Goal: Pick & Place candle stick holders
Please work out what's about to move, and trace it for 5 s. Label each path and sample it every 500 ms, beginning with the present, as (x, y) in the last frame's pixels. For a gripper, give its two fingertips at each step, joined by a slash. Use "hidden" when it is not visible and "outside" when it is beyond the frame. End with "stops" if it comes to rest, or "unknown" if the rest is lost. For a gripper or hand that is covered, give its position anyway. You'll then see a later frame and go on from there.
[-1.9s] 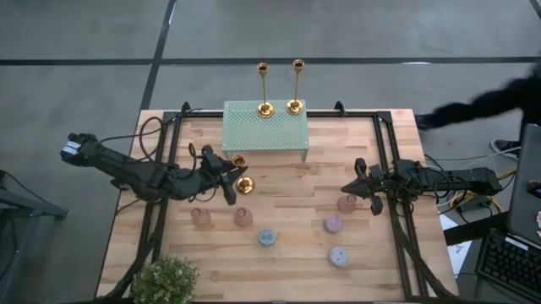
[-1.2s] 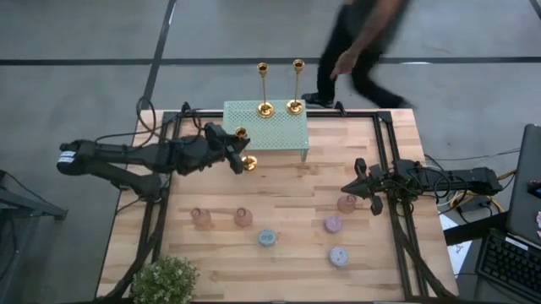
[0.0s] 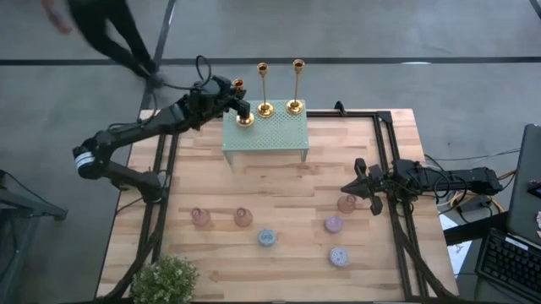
short gold candlestick holder: (243, 104) (244, 96) (242, 95) stops
robot's left gripper: (240, 88)/(244, 90) (242, 82)/(246, 84) (236, 81)/(240, 82) (234, 81)/(238, 82) (234, 81)/(237, 82) (234, 81)/(238, 83) (234, 74)/(238, 76) (235, 78)/(239, 80) (238, 83)/(241, 85) (236, 88)/(242, 91) (228, 95)/(238, 102)

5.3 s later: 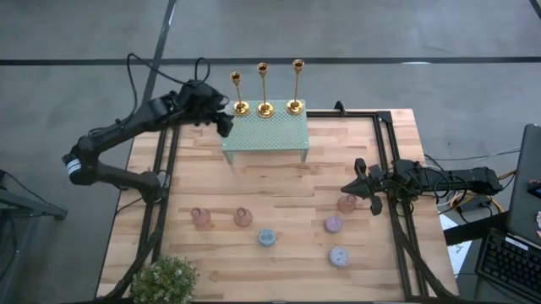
pink glass candle holder: (243, 217) (243, 217) (243, 217) (243, 217) (243, 217) (243, 217) (249, 210) (270, 173) (289, 135) (290, 123) (290, 123)
robot's left gripper: (224, 107)/(233, 116) (229, 149)/(233, 162) (238, 199)/(236, 214) (243, 211)/(241, 222) (244, 212)/(243, 221) (243, 214)/(243, 216) (250, 209)/(249, 210) (268, 175)/(267, 176) (281, 131)/(281, 133) (286, 118)/(286, 119) (288, 118)/(288, 120)

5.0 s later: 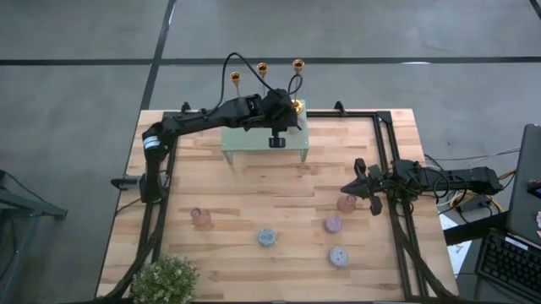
robot's left gripper: (288, 118)/(288, 120) (288, 117)/(288, 119) (288, 115)/(288, 118) (291, 113)/(291, 116) (285, 112)/(286, 116) (278, 120)/(278, 122) (280, 122)/(280, 123) (285, 119)/(285, 120) (267, 131)/(267, 133) (234, 175)/(234, 178) (202, 205)/(202, 216)

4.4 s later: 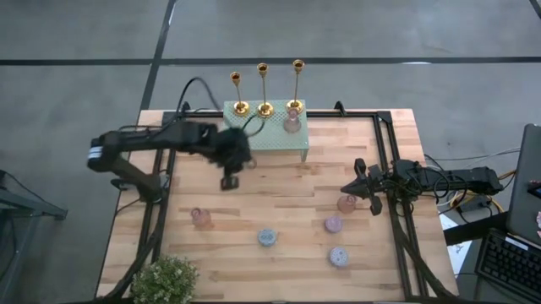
pink glass candle holder: (200, 217) (200, 217) (200, 217) (203, 217) (211, 212) (238, 180) (267, 145) (270, 123) stops
robot's left gripper: (243, 166)/(244, 167) (206, 201)/(206, 212) (198, 211)/(198, 220) (197, 212)/(198, 220) (205, 211)/(205, 213) (229, 185)/(229, 187) (260, 139)/(260, 141) (265, 123)/(266, 125) (261, 120)/(261, 122) stops

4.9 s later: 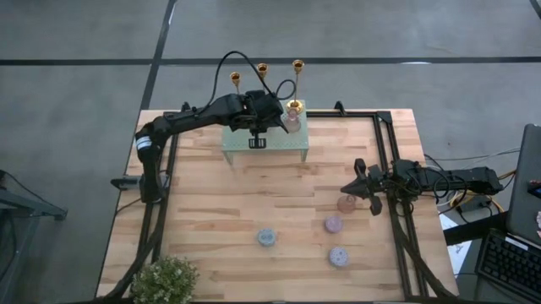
robot's left gripper: (262, 119)/(262, 122) (260, 119)/(261, 122) (260, 118)/(260, 121) (261, 117)/(262, 123) (268, 114)/(269, 120) (267, 108)/(268, 114) (275, 133)/(275, 139) (269, 153)/(269, 158) (241, 170)/(241, 171) (233, 172)/(233, 172) (233, 174)/(233, 174)
robot's right gripper: (341, 191)/(341, 191) (341, 191)/(341, 191) (341, 191)/(341, 191) (341, 191)/(341, 191) (341, 191)/(341, 191) (341, 191)/(341, 191) (341, 191)/(341, 191) (341, 191)/(341, 191) (341, 190)/(341, 190) (354, 179)/(354, 179) (352, 192)/(352, 191)

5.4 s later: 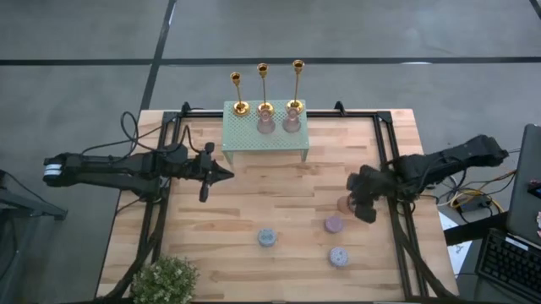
pink glass candle holder: (347, 203) (347, 203) (347, 203) hidden hidden hidden hidden hidden (274, 195) stops
robot's left gripper: (234, 174)/(234, 175) (234, 174)/(234, 175) (234, 174)/(234, 175) (235, 174)/(235, 175) (237, 175)/(237, 176) (237, 175)/(237, 176) (237, 175)/(237, 176) (236, 177)/(236, 178) (236, 178)/(236, 180) (243, 180)/(243, 182) (255, 181)/(255, 191)
robot's right gripper: (352, 204)/(352, 199) (352, 211)/(352, 203) (353, 208)/(353, 203) (350, 202)/(350, 201) (325, 194)/(325, 193) (296, 192)/(296, 191) (281, 193)/(280, 192) (276, 195)/(275, 188) (289, 195)/(289, 191) (326, 186)/(326, 186) (346, 181)/(346, 181)

